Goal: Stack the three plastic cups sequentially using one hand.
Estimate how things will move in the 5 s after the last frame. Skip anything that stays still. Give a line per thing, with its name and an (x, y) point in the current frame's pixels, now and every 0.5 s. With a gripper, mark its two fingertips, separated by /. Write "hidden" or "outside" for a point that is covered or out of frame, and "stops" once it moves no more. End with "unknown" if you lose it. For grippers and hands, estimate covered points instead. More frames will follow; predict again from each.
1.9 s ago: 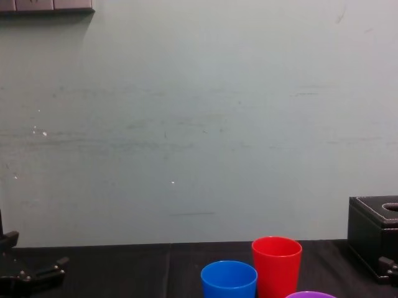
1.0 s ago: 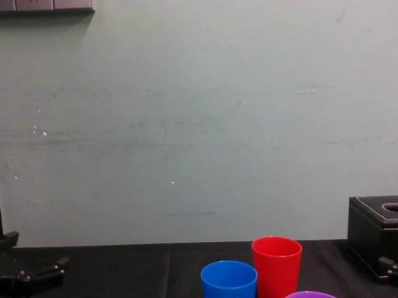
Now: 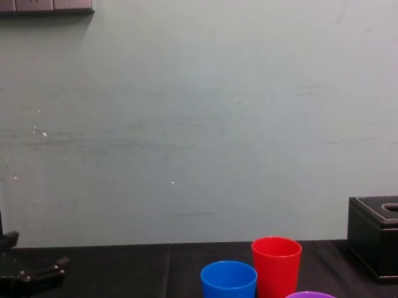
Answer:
purple plastic cup: (308, 297) (308, 297) (308, 297) (307, 297) (305, 297) (303, 297) (302, 297) (300, 297) (298, 297) (295, 273) (293, 248)
right gripper: outside outside outside (297, 297)/(341, 297) (284, 297)/(329, 296) (275, 297)/(319, 297) (273, 297)/(314, 297) (273, 297)/(310, 297) (273, 297)/(306, 297) (270, 267)/(304, 263) (268, 236)/(303, 227)

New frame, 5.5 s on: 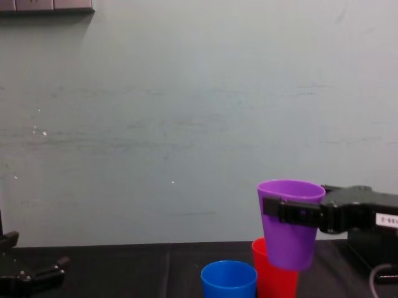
purple plastic cup: (290, 223) (286, 219) (282, 215) (278, 210) (278, 216) (278, 224) (277, 237) (277, 244) (277, 251) (278, 257) (279, 261)
right gripper: (265, 206)/(301, 192) (262, 202)/(297, 190) (259, 199)/(293, 187) (256, 196)/(289, 185) (256, 201)/(289, 190) (256, 210)/(289, 198) (256, 225)/(288, 212) (256, 233)/(288, 220) (256, 241)/(288, 227) (254, 245)/(288, 229) (255, 248)/(291, 228)

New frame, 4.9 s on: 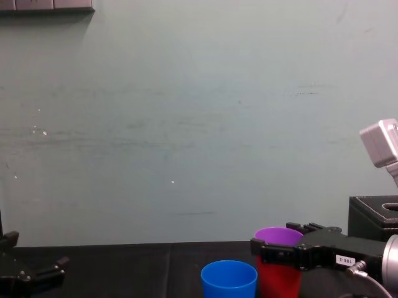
blue plastic cup: (229, 294) (229, 294) (229, 294) (229, 294) (229, 294) (229, 294) (229, 294) (229, 294) (229, 294) (229, 293) (237, 262)
right gripper: (252, 246)/(289, 227) (264, 255)/(301, 231) (276, 264)/(313, 234) (280, 281)/(316, 255) (260, 297)/(297, 286) (227, 297)/(268, 284) (207, 297)/(248, 274) (202, 295)/(246, 272) (197, 293)/(244, 269) (200, 290)/(239, 272) (209, 251)/(247, 233)

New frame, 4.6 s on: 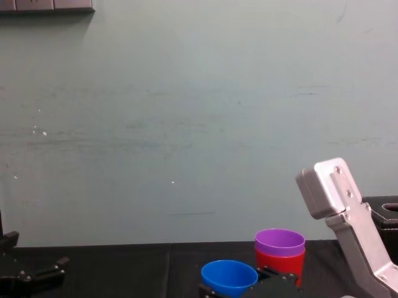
blue plastic cup: (229, 293) (239, 254) (258, 192) (289, 182) (287, 192) (284, 203) (283, 214) (282, 227) (282, 240) (281, 246) (280, 252)
right gripper: (201, 290)/(238, 273) (211, 241)/(249, 223) (230, 178)/(269, 163) (263, 167)/(300, 154) (262, 179)/(298, 165) (260, 190)/(295, 176) (259, 201)/(294, 187) (258, 215)/(293, 201) (258, 228)/(292, 214) (259, 227)/(296, 212) (261, 225)/(301, 210)

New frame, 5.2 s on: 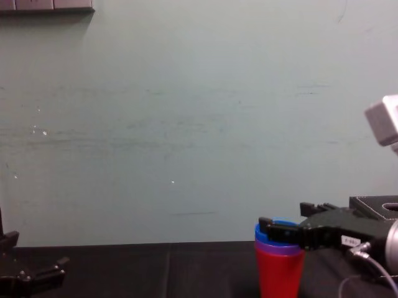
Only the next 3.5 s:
right gripper: (261, 225)/(302, 209) (280, 247)/(324, 230) (300, 269)/(345, 251) (319, 292)/(367, 271) stops

